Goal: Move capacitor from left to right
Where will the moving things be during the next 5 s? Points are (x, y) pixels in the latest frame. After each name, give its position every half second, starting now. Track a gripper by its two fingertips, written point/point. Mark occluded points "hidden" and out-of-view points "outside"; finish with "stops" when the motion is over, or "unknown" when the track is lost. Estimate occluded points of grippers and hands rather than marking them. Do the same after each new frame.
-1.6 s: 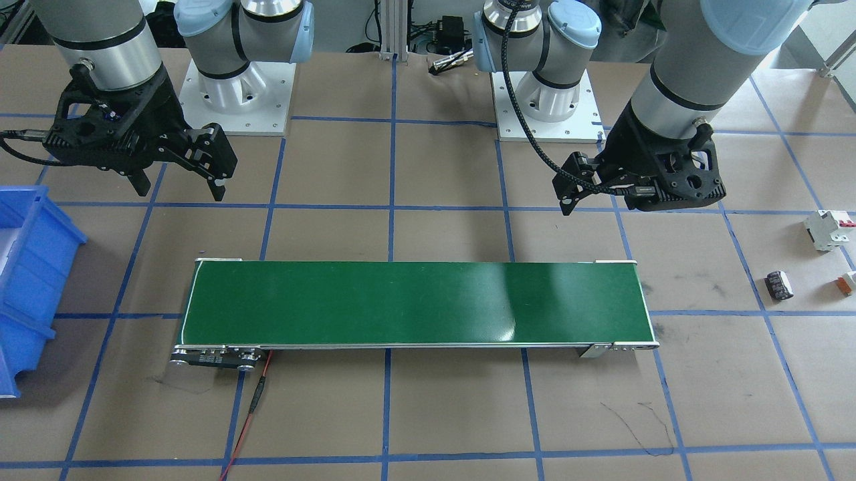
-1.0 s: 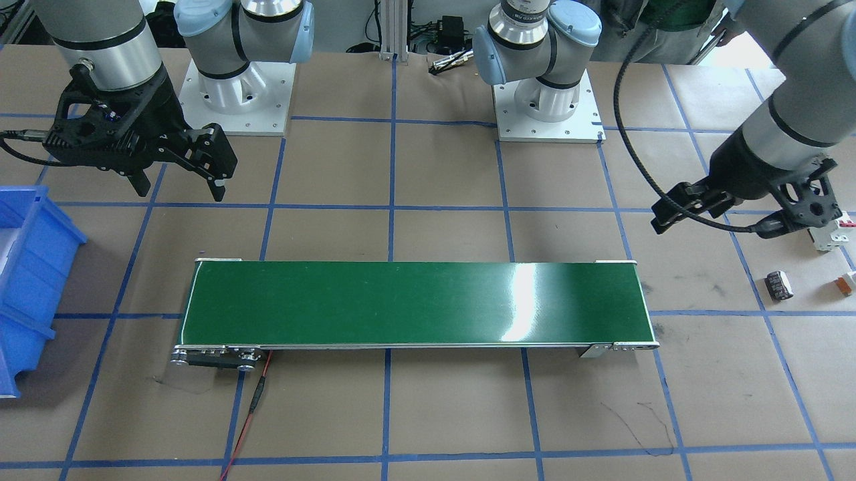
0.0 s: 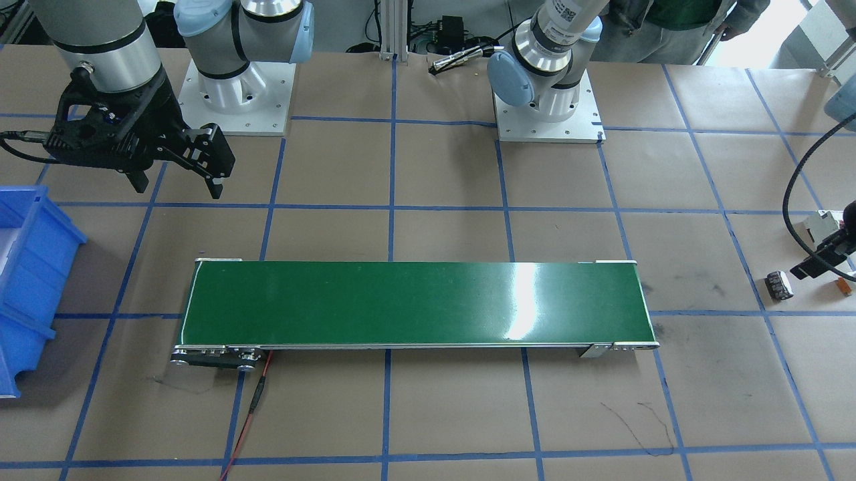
robot's left gripper: (825, 246)/(795, 274) (844, 273)/(813, 299) (821, 278)/(806, 313) (824, 268)/(788, 290) (806, 260)/(763, 273) (811, 273)/(762, 272) (824, 301)/(773, 297) (822, 304)/(774, 301) (820, 291)/(774, 290) (802, 289)/(760, 289) (791, 290)/(759, 290)

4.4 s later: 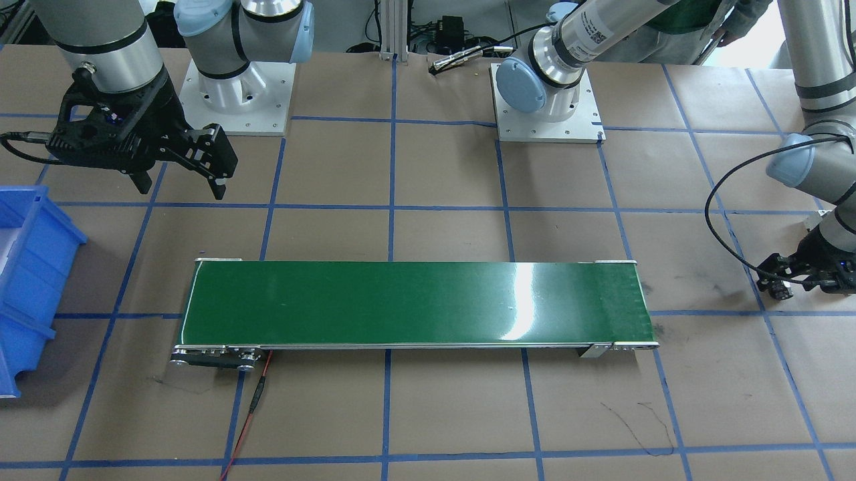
dark cylindrical capacitor: (778, 285) (778, 285) (780, 283) (784, 279) (787, 275) (744, 274) (690, 275) (658, 288) (629, 300) (610, 307) (607, 308)
robot's left gripper: (803, 289)/(760, 289) (794, 290)/(759, 290) (781, 290)/(764, 290) (800, 283)/(782, 283) (805, 280)/(784, 281) (754, 267)/(732, 266) (698, 278)/(676, 276) (661, 291)/(640, 291) (629, 302)/(611, 306) (614, 308)/(597, 312) (613, 309)/(595, 311)

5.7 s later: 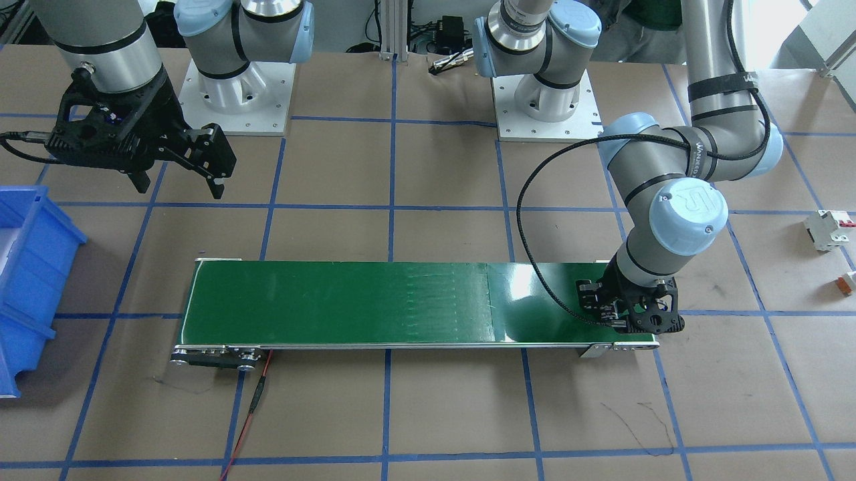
dark cylindrical capacitor: (603, 309) (579, 307) (554, 306) (534, 307) (514, 308) (494, 307) (473, 306) (451, 306) (429, 306) (406, 306) (384, 306)
robot's left gripper: (616, 308)/(589, 310) (651, 308)/(595, 311) (737, 289)/(662, 295) (769, 259)/(688, 268) (706, 246)/(637, 251) (639, 202)/(582, 206) (654, 189)/(596, 197) stops
robot's right gripper: (217, 193)/(149, 188) (217, 194)/(149, 188) (219, 193)/(150, 190) (238, 207)/(173, 211) (257, 226)/(198, 234) (270, 246)/(215, 253) (274, 255)/(221, 262) (291, 262)/(241, 271) (294, 271)/(244, 281) stops

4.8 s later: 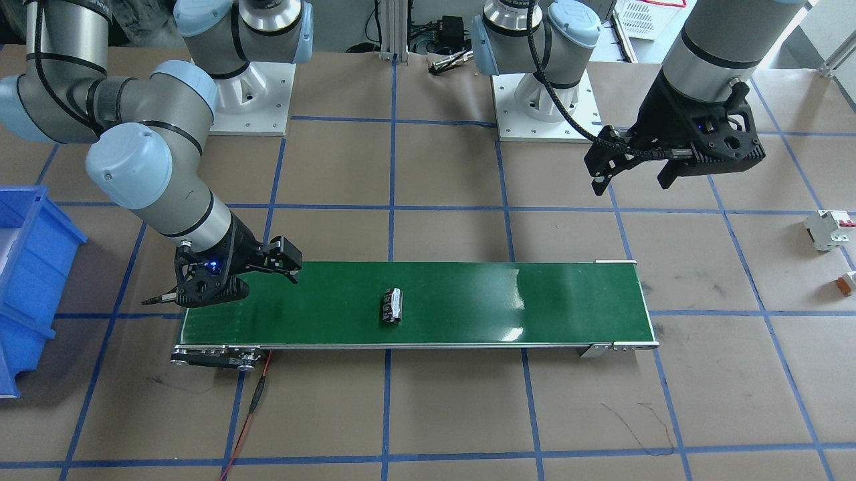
dark cylindrical capacitor: (392, 306) (370, 306) (348, 306) (326, 306) (303, 307) (279, 307) (264, 310) (223, 304) (119, 279) (27, 258) hidden
robot's right gripper: (295, 277)/(245, 287) (295, 279)/(246, 288) (296, 282)/(248, 291) (298, 282)/(249, 292) (298, 286)/(251, 295) (298, 291)/(254, 299) (289, 304)/(259, 309) (265, 311)/(245, 314) (187, 285)/(164, 285) (37, 253)/(11, 253) outside

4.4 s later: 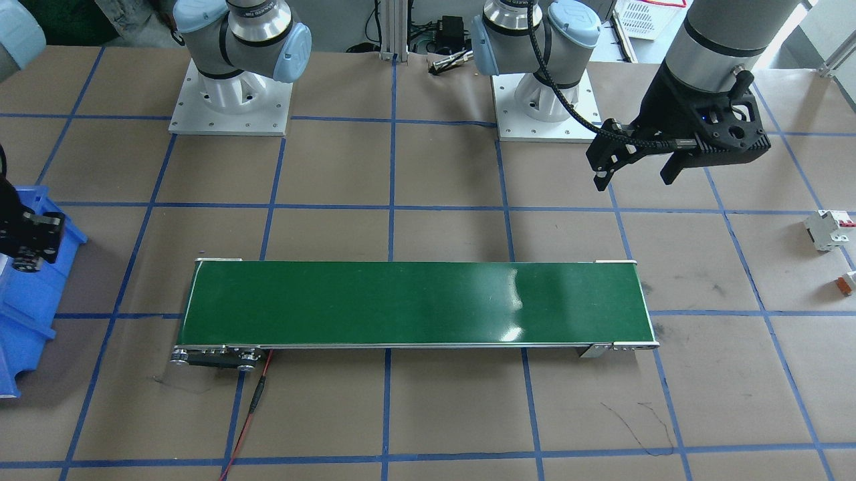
robot's right gripper: (55, 257)/(30, 257) outside outside outside outside outside outside outside outside (85, 188)/(15, 182) (192, 188)/(125, 184)

